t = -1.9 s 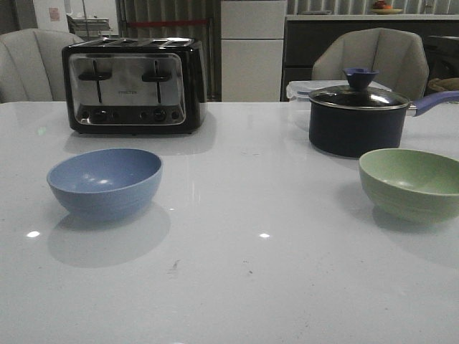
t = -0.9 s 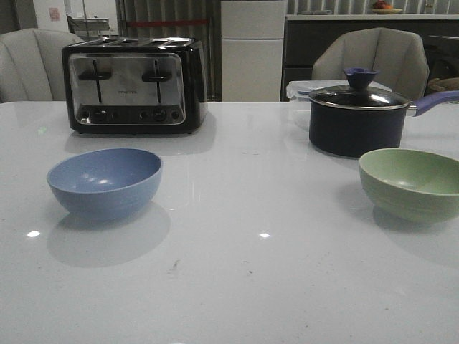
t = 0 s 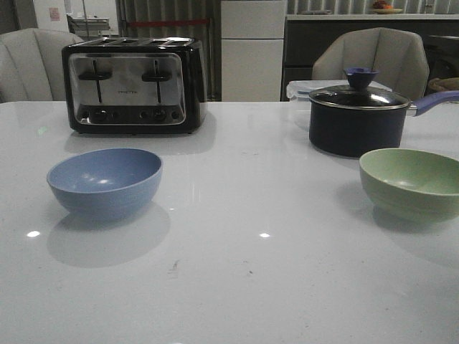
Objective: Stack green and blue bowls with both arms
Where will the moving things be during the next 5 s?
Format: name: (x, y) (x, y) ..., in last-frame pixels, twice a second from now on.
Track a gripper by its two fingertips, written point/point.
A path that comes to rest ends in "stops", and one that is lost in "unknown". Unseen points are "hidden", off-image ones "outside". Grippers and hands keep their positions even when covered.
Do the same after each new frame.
green bowl: (415, 185) (415, 185) (415, 185) (415, 185) (415, 185) (413, 184) (339, 198) (265, 211) (233, 218) stops
robot's right gripper: outside outside outside outside (448, 185)/outside outside (371, 147)/(385, 146) (281, 200)/(294, 197) (261, 203)/(286, 198) (281, 97)/(309, 93) (444, 96)/outside

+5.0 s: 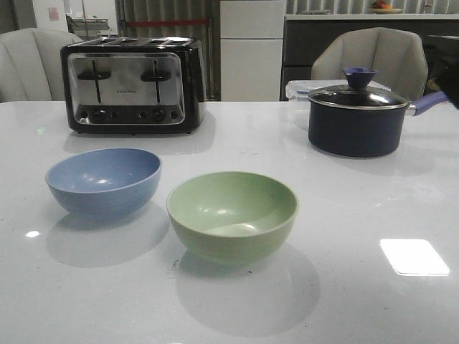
blue bowl: (105, 183) (105, 183) (105, 183) (103, 182) (97, 172) (100, 125) (192, 118) (235, 174) (238, 195) stops
robot's left gripper: outside outside outside/(43, 143) (45, 181)/(87, 186) (62, 188)/(75, 190) (54, 112)/(64, 112) (156, 99)/(166, 100) (196, 173)/(205, 173) (186, 189)/(214, 191) (127, 71)/(158, 73) outside
robot's right gripper: (449, 98)/outside outside stops

